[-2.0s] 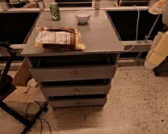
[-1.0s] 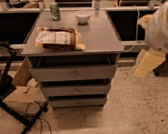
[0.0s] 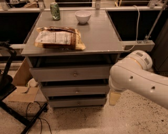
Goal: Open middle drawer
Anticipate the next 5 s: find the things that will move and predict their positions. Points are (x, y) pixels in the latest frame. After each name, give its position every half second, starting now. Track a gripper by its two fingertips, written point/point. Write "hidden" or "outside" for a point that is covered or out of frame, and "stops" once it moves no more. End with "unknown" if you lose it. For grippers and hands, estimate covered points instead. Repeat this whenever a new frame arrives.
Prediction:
gray wooden drawer with knob: (76, 88) (76, 88) (76, 88) (76, 88) (76, 88) (76, 88) (76, 88) (76, 89) (76, 91) (76, 92) (76, 93)
robot gripper: (112, 105)/(113, 72) (111, 106)/(113, 75) (111, 107)/(112, 78) (106, 109)/(108, 84) (102, 109)/(103, 88) (99, 104)/(100, 86) (97, 98)/(98, 86) (97, 94)/(98, 90) (99, 93)/(99, 91) (100, 95)/(100, 92) (100, 96)/(100, 93)

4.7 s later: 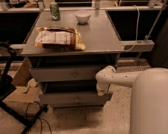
gray wooden drawer with knob: (76, 93) (76, 93) (76, 94) (76, 95) (76, 96) (76, 96) (76, 96) (76, 97) (76, 98) (76, 99) (76, 100)
robot gripper: (100, 95)/(100, 92) (101, 97)/(101, 94) (101, 98)/(101, 95) (102, 99)/(102, 96) (103, 100)/(103, 97) (103, 100)/(103, 98) (103, 105)/(104, 94) (103, 111)/(104, 94) (104, 112)/(104, 99) (104, 114)/(105, 105) (105, 114)/(105, 109)

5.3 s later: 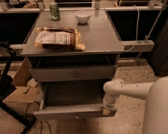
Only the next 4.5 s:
robot gripper: (105, 114)/(105, 110) (106, 115)/(106, 111) (106, 116)/(106, 111) (106, 116)/(106, 111) (106, 116)/(106, 111) (106, 118)/(106, 110) (105, 126)/(106, 104) (108, 124)/(109, 101) (114, 124)/(115, 98) (118, 124)/(119, 96)

